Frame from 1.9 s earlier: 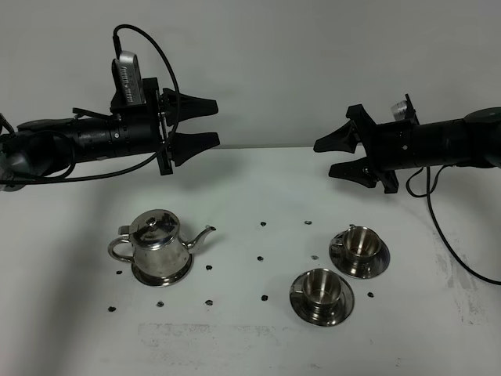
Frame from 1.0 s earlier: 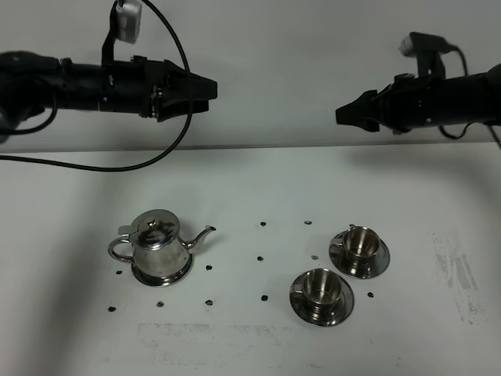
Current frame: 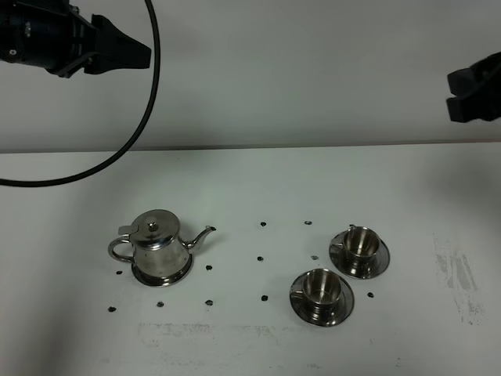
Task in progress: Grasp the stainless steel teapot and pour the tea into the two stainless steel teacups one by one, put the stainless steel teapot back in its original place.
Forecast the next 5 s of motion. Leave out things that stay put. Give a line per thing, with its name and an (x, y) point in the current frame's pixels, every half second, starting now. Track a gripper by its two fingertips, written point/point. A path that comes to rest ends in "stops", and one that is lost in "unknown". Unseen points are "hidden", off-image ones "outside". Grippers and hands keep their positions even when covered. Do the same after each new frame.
left gripper: (150, 58)/(129, 60) (98, 140)/(76, 146) (90, 161)/(68, 172) (83, 182)/(60, 198) (82, 201)/(57, 220) (94, 224)/(72, 238) (100, 234)/(79, 246) (103, 234)/(83, 246) (110, 235)/(90, 245) (125, 240)/(105, 247) (114, 240)/(95, 248)

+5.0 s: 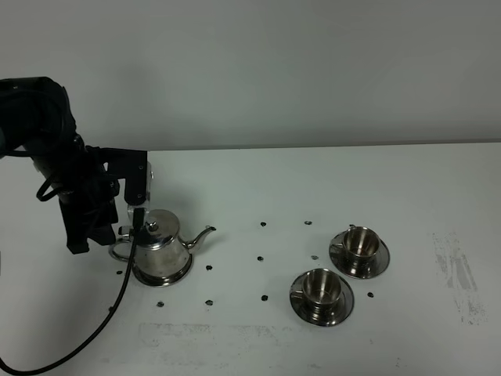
stainless steel teapot: (159, 245) (159, 245) (159, 245) (163, 245) (164, 240) (160, 227) (215, 191) (278, 200) (289, 197) (293, 197) (298, 194)
left gripper: (114, 240)/(95, 248) (123, 240)/(105, 249) (129, 245)/(117, 253) (133, 248)/(124, 254) (132, 244)/(127, 250) (127, 232)/(122, 237) (186, 196)/(181, 201) (251, 201)/(246, 206) (266, 191)/(261, 196) (272, 185)/(267, 191) (277, 177)/(272, 183)

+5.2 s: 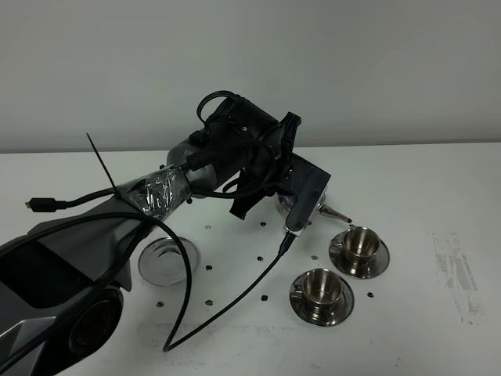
stainless steel teapot: (300, 192) (303, 189) (307, 186) (311, 186) (313, 186) (316, 186) (318, 185) (319, 185) (320, 184) (322, 185) (324, 187)
left gripper: (279, 174)/(274, 179) (284, 168)/(279, 174) (290, 164)/(284, 169) (294, 162)/(289, 168) (298, 161)/(293, 167) (302, 160)/(296, 166) (304, 159)/(299, 164) (307, 158)/(301, 163) (309, 157)/(303, 162) (310, 157)/(305, 163) (309, 161)/(304, 166)

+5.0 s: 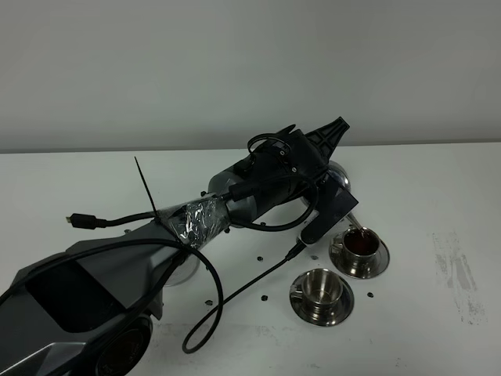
stainless steel teapot: (324, 188) (319, 181) (301, 175) (285, 180) (281, 194) (283, 213) (283, 227) (269, 212) (231, 250) (242, 252) (259, 237)
left gripper: (310, 161)/(305, 166) (298, 163)/(293, 169) (273, 176)/(268, 181) (256, 188)/(250, 194) (253, 202)/(247, 207) (256, 218)/(251, 224) (257, 230)/(251, 235) (242, 216)/(236, 222) (201, 249)/(196, 255) (214, 242)/(209, 247) (231, 224)/(226, 229)

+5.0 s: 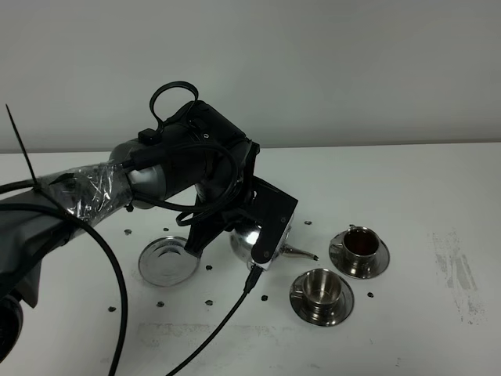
stainless steel teapot: (261, 236) (259, 235) (263, 233) (268, 230) (269, 226) (271, 224) (275, 222) (281, 225) (285, 225) (288, 225) (290, 226)
left gripper: (233, 222)/(227, 228) (233, 218)/(227, 224) (239, 213)/(234, 218) (247, 207)/(242, 213) (251, 201)/(246, 207) (255, 198)/(249, 203) (259, 196)/(254, 201) (267, 197)/(261, 203) (272, 197)/(267, 202) (276, 196)/(271, 201) (278, 197)/(273, 202)

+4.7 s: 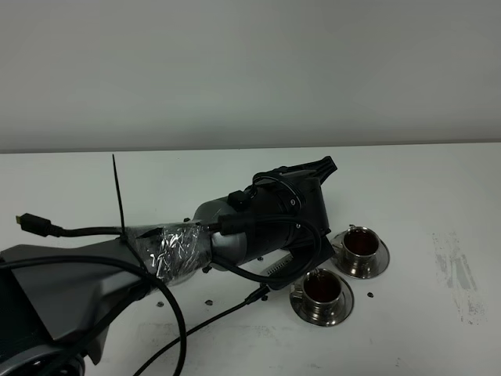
stainless steel teapot: (290, 225) (291, 226) (278, 222) (281, 225) (283, 228) (274, 216) (257, 214) (248, 246) (244, 218) (167, 200) (162, 220)
left gripper: (278, 196)/(272, 201) (279, 197)/(273, 203) (261, 197)/(255, 202) (258, 206)/(253, 211) (256, 215)/(251, 220) (244, 220)/(243, 226) (227, 234)/(233, 240) (222, 269)/(228, 273) (212, 246)/(218, 250) (147, 232)/(154, 235) (145, 248)/(152, 251)

